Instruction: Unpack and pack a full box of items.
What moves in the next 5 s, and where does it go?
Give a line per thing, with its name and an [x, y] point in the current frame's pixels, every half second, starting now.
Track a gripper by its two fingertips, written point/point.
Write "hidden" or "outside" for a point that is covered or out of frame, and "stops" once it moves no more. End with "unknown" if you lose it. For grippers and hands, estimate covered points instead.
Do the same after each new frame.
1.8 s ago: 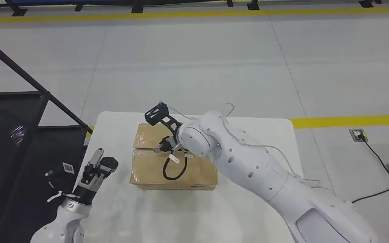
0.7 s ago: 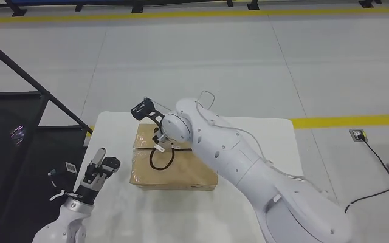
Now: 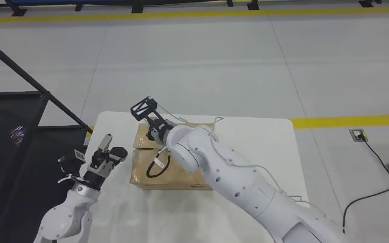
clear tape strip: [148, 137] [148, 131] [141, 125] [132, 124] [126, 125] [124, 128] [129, 129] [135, 126] [133, 126] [127, 126] [120, 127]
robot's left gripper: [122, 150]/[108, 135] [134, 153]/[125, 137] [127, 153]/[114, 138] [129, 156]/[114, 141] [135, 156]/[122, 139] [137, 157]/[124, 139] [135, 156]/[121, 139] [133, 149]/[119, 132] [139, 146]/[127, 129] [132, 141]/[118, 122] [134, 144]/[123, 124]
robot's right gripper: [149, 125]/[149, 125] [151, 129]/[152, 129] [143, 121]/[144, 120] [134, 121]/[134, 121] [128, 123]/[128, 122] [125, 127]/[126, 127] [135, 126]/[135, 126] [140, 124]/[140, 124] [142, 126]/[142, 126] [135, 126]/[135, 126] [125, 124]/[126, 123]

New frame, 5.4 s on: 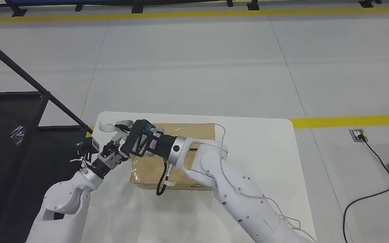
clear tape strip: [111, 130] [123, 126] [123, 126] [124, 125] [138, 127] [153, 132] [160, 133] [165, 133] [168, 137] [172, 141] [175, 144]
robot's left gripper: [134, 149]/[123, 130] [134, 148]/[120, 130] [130, 139]/[114, 121] [135, 141]/[124, 122] [136, 145]/[125, 126] [136, 146]/[124, 126] [137, 147]/[125, 127] [146, 148]/[137, 128] [151, 149]/[144, 129] [157, 150]/[152, 130] [164, 148]/[161, 129]
robot's right gripper: [115, 127]/[116, 126] [129, 121]/[129, 121] [129, 122]/[129, 122] [130, 120]/[130, 120] [142, 119]/[142, 119] [160, 124]/[160, 124] [169, 121]/[169, 121] [173, 121]/[173, 120] [175, 125]/[176, 125] [181, 132]/[181, 131] [186, 135]/[187, 134]

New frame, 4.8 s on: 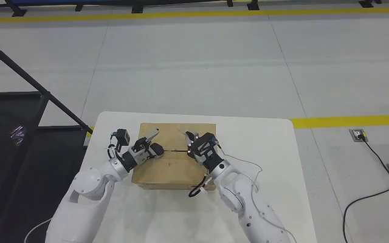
clear tape strip: [174, 143] [176, 146] [177, 149] [177, 150] [176, 152] [175, 152] stops
robot's left gripper: [161, 149]/[157, 129] [167, 148]/[165, 129] [170, 148]/[169, 128] [172, 149]/[172, 129] [173, 150]/[173, 130] [173, 149]/[172, 130] [156, 144]/[147, 125] [134, 145]/[118, 126] [135, 146]/[118, 128] [133, 148]/[115, 131] [131, 151]/[112, 134]
robot's right gripper: [185, 133]/[185, 133] [189, 137]/[189, 137] [191, 141]/[192, 141] [187, 146]/[201, 136] [196, 143]/[212, 134] [183, 139]/[195, 129] [180, 142]/[180, 142] [174, 147]/[174, 147] [186, 149]/[186, 149] [204, 145]/[204, 145] [186, 145]/[186, 144]

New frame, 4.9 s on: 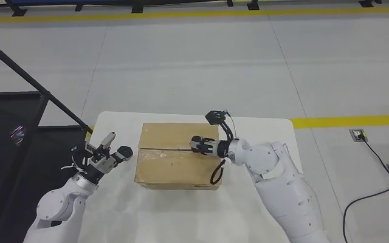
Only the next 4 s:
brown cardboard box: [179, 157] [180, 157] [182, 157] [184, 157] [186, 158] stops
clear tape strip: [172, 152] [174, 153] [176, 154] [177, 155] [179, 156] stops
robot's left gripper: [130, 150]/[112, 133] [133, 152]/[113, 134] [125, 151]/[109, 134] [140, 156]/[130, 138] [143, 157]/[133, 140] [143, 158]/[133, 141] [143, 158]/[132, 140] [141, 156]/[129, 138] [137, 155]/[125, 137]
robot's right gripper: [190, 143]/[190, 143] [194, 145]/[194, 145] [205, 141]/[205, 141] [196, 142]/[196, 142] [183, 144]/[184, 144] [168, 145]/[168, 145] [160, 154]/[160, 154] [173, 157]/[173, 157] [192, 151]/[192, 151]

